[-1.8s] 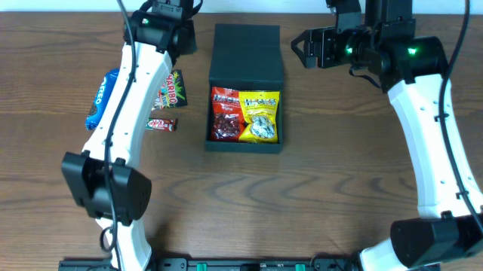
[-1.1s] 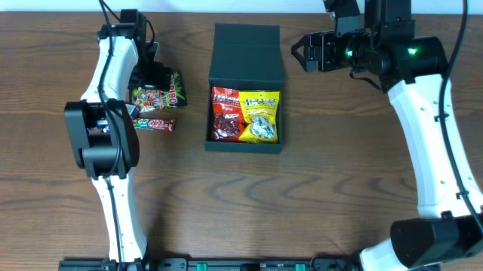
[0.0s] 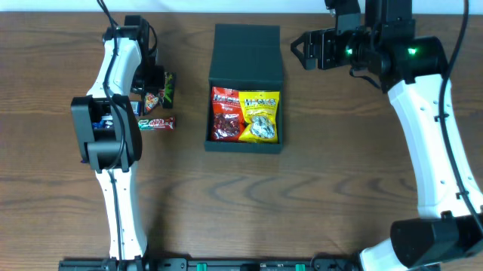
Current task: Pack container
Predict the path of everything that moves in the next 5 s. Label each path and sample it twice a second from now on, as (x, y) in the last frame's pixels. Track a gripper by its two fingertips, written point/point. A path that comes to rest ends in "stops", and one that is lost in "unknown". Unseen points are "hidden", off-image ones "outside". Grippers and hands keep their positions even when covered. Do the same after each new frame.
Haribo candy bag: (157, 91) (172, 66) (239, 93) (244, 102) (239, 109) (235, 115) (232, 115) (231, 113) stops
robot's left gripper: (149, 93)/(154, 93) (166, 63)/(170, 61) (240, 91)/(242, 89) (242, 103)/(245, 101) (226, 111)/(228, 109) (219, 122)/(242, 101) (205, 83)/(234, 60) (119, 55)/(144, 23) (115, 52)/(143, 23) stops
robot's right gripper: (293, 46)/(323, 41) (322, 35)/(355, 33) (359, 40)/(394, 43) (360, 45)/(395, 48) (360, 46)/(394, 50) (360, 46)/(394, 50) (363, 53)/(363, 53) (259, 80)/(259, 80) (230, 116)/(230, 116) (230, 117)/(230, 117) (230, 120)/(242, 116)

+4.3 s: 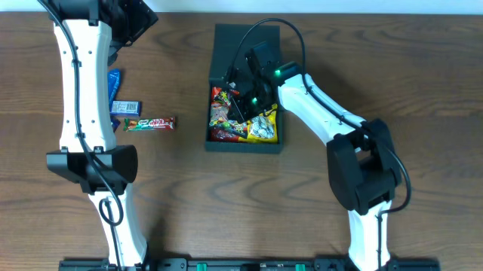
robot's left gripper: (114, 52)/(143, 24) (114, 52)/(143, 24) (114, 51)/(143, 23) (113, 51)/(142, 23) (113, 51)/(142, 22) (113, 51)/(143, 22) (113, 51)/(142, 22) (113, 51)/(142, 22) (113, 51)/(142, 22) (113, 50)/(143, 23) (117, 76)/(151, 55)
robot's right gripper: (230, 117)/(230, 117) (231, 123)/(231, 123) (237, 114)/(256, 110) (234, 119)/(252, 119) (227, 117)/(245, 120) (227, 117)/(238, 122) (229, 115)/(242, 121) (238, 116)/(238, 116) (234, 113)/(234, 113) (223, 107)/(242, 108) (236, 79)/(262, 79)

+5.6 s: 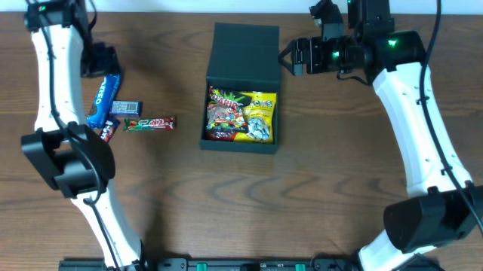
blue Oreo pack: (103, 99) (103, 99) (103, 99) (105, 99) (105, 99) (106, 99) (117, 87) (197, 84) (234, 96) (260, 113) (265, 115)
robot's left gripper: (71, 85)/(109, 76) (75, 101)/(111, 100) (83, 90)/(117, 90) (91, 98)/(124, 99) (99, 100)/(117, 100) (102, 101)/(115, 100) (89, 73)/(104, 71) (188, 68)/(203, 67) (245, 96)/(260, 96) (253, 106)/(266, 104) (257, 110)/(271, 108)
robot's right gripper: (280, 58)/(310, 56) (280, 57)/(312, 53) (280, 56)/(313, 53) (280, 55)/(312, 54) (278, 56)/(310, 54) (278, 56)/(310, 54) (280, 55)/(312, 54) (365, 40)/(403, 48) (404, 54)/(445, 68) (412, 56)/(455, 69) (412, 57)/(455, 70)

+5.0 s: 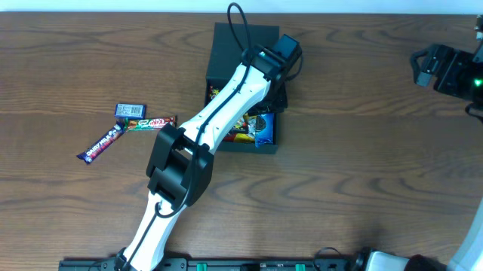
robot's left gripper: (257, 110)/(271, 108) (260, 110)/(274, 108) (262, 108)/(276, 106) (253, 111)/(285, 108) (242, 99)/(248, 99) (257, 127)/(258, 127) (260, 128)/(260, 128) (266, 126)/(266, 127) (266, 134)/(267, 134) stops
robot's right gripper: (412, 57)/(455, 70) (412, 57)/(455, 70) (412, 58)/(455, 70) (412, 58)/(455, 70) (425, 63)/(441, 68) stops

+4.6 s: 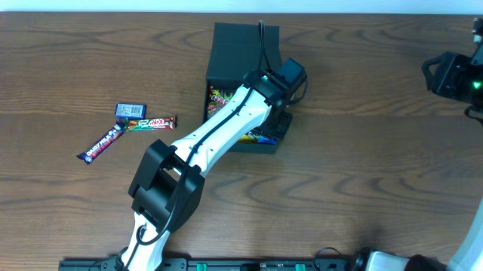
robot's left gripper: (268, 131)/(268, 131) (268, 135)/(269, 135) (269, 135)/(269, 135) (209, 71)/(210, 71) (119, 108)/(120, 107) (148, 136)/(150, 110) (148, 131)/(146, 108) (152, 137)/(151, 117) (151, 133)/(151, 119) stops
robot's right gripper: (424, 65)/(441, 70) (424, 65)/(441, 70) (424, 65)/(441, 70) (424, 65)/(441, 70) (423, 66)/(441, 70) (420, 72)/(438, 78) stops

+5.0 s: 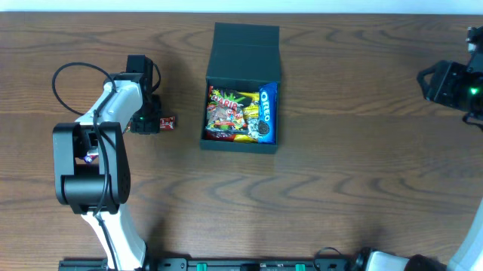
red and green KitKat bar: (149, 124) (154, 125) (159, 126) (179, 112) (209, 88) (245, 114) (248, 117) (250, 116) stops
robot's left gripper: (151, 132)/(151, 119) (151, 129)/(151, 122) (156, 130)/(157, 124) (182, 119)/(184, 113) (217, 79)/(223, 78) (246, 117)/(252, 118) (248, 123)/(254, 123) (247, 115)/(253, 115) (250, 115)/(256, 115) (242, 108)/(263, 109) (140, 82)/(163, 80)
robot's right gripper: (419, 75)/(437, 81) (419, 75)/(437, 81) (419, 75)/(437, 81) (419, 75)/(437, 80) (419, 75)/(437, 80) (418, 77)/(435, 82) (416, 78)/(434, 83) (374, 93)/(387, 90) (367, 96)/(383, 91) (362, 97)/(382, 90) (362, 94)/(383, 86)

